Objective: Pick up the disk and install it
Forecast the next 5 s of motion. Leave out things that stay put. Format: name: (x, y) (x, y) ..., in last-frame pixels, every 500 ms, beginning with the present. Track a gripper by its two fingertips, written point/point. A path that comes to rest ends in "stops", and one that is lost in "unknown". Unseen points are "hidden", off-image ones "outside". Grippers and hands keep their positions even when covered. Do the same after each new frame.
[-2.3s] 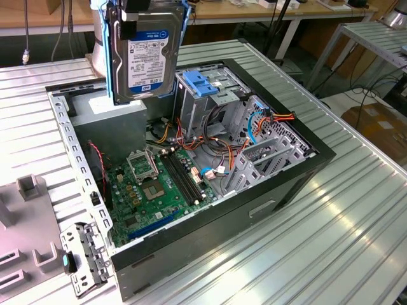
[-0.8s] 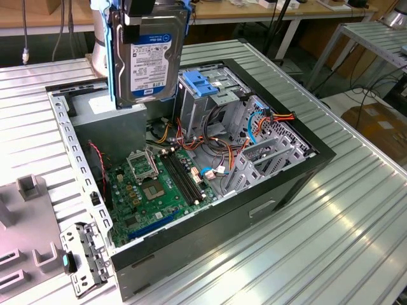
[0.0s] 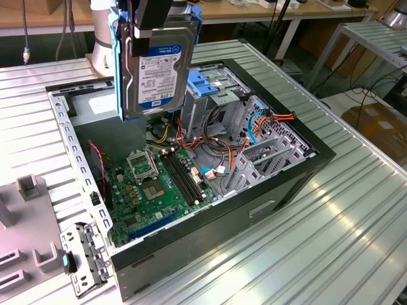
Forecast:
hard disk in blue caddy: (155, 67) (159, 73) (165, 81) (171, 87) (180, 93) (190, 98) (209, 96) (229, 93) (229, 93) (229, 93) (238, 98)
gripper: (132, 43)/(140, 54) (136, 49)/(145, 61) (141, 56)/(151, 68) (147, 63)/(157, 76) (154, 72)/(165, 85) (170, 74)/(181, 87) (193, 71)/(204, 84) (212, 69)/(223, 81) (212, 69)/(223, 81) (212, 69)/(224, 81) (221, 77)/(233, 89)

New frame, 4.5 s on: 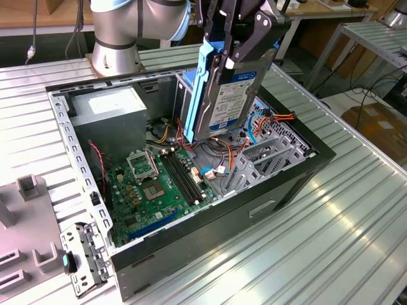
hard disk in blue caddy: (229, 93) (238, 98) (247, 100) (254, 104) (262, 105) (269, 105) (273, 106) (277, 107) (281, 107) (283, 108) (285, 110)
gripper: (212, 69)/(224, 81) (221, 77)/(233, 89) (232, 78)/(244, 90) (239, 82)/(252, 94) (247, 86)/(259, 98) (258, 84)/(271, 96) (263, 85)/(275, 96) (266, 87)/(278, 98) (271, 87)/(283, 98) (275, 87)/(287, 98) (276, 92)/(288, 102)

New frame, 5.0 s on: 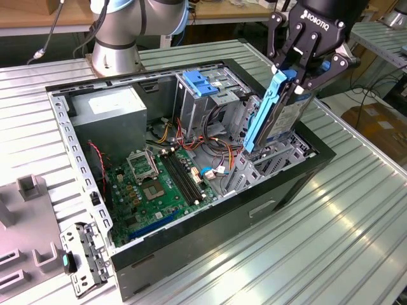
hard disk in blue caddy: (285, 110) (285, 112) (284, 114) (284, 116) (283, 118) (282, 120) (280, 123) (279, 126) (277, 129) (275, 132) (273, 135)
gripper: (276, 92)/(288, 102) (276, 96)/(288, 107) (276, 98)/(288, 108) (276, 99)/(287, 109) (275, 100)/(286, 110) (274, 101)/(286, 112) (273, 104)/(284, 114) (271, 107)/(282, 117) (269, 110)/(280, 120) (268, 113)/(278, 124) (266, 116)/(276, 127)

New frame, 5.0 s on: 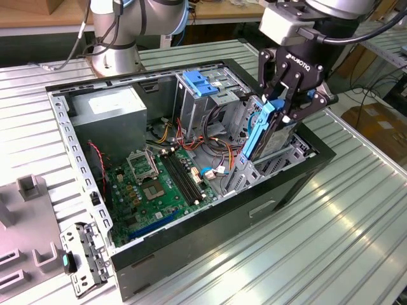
hard disk in blue caddy: (273, 135) (272, 137) (270, 140) (268, 142) (266, 146) (266, 146) (266, 147) (264, 149) (260, 157) (256, 164) (256, 166)
gripper: (266, 116)/(276, 127) (264, 120)/(275, 130) (263, 123)/(273, 133) (261, 125)/(271, 136) (260, 128)/(270, 139) (259, 129)/(269, 140) (259, 130)/(269, 140) (258, 132)/(268, 142) (258, 133)/(267, 143) (256, 131)/(269, 144) (257, 135)/(266, 144)

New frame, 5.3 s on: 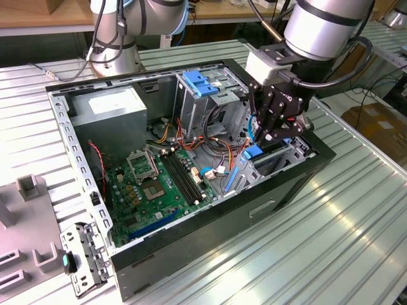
gripper: (258, 140)/(262, 144) (259, 143)/(260, 143) (259, 143)/(260, 143) (259, 143)/(260, 143) (260, 143)/(260, 143) (265, 141)/(265, 141) (269, 139)/(269, 139) (271, 134)/(272, 134) stops

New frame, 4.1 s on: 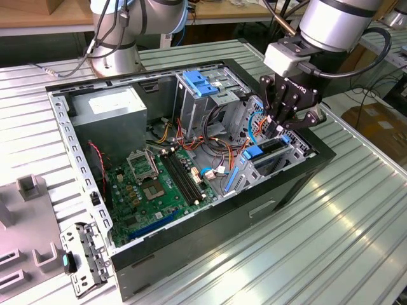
gripper: (271, 134)/(272, 134) (271, 134)/(272, 134) (272, 134)/(272, 134) (278, 131)/(278, 131) (281, 130)/(281, 130) (284, 127)/(284, 128) (287, 121)/(288, 121) (289, 120)/(289, 120) (290, 120)/(290, 120) (292, 119)/(293, 119) (297, 117)/(297, 117)

